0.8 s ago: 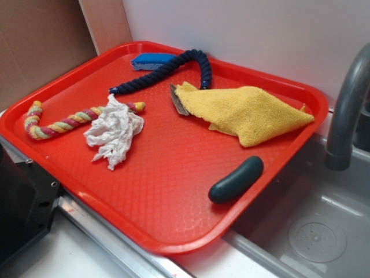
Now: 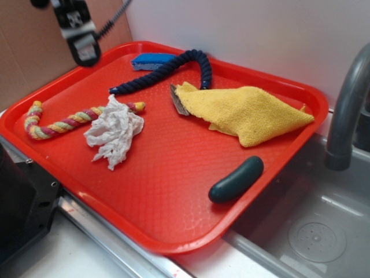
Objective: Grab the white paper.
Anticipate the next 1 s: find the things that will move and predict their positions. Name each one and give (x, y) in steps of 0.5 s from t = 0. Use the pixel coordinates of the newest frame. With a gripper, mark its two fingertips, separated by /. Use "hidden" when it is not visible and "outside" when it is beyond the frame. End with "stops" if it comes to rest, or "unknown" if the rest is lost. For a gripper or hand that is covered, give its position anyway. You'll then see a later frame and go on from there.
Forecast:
crumpled white paper: (114, 130) (114, 132) (112, 138)
robot's right gripper: (87, 42)/(100, 63) (124, 105)/(124, 133) (136, 133)/(138, 152)

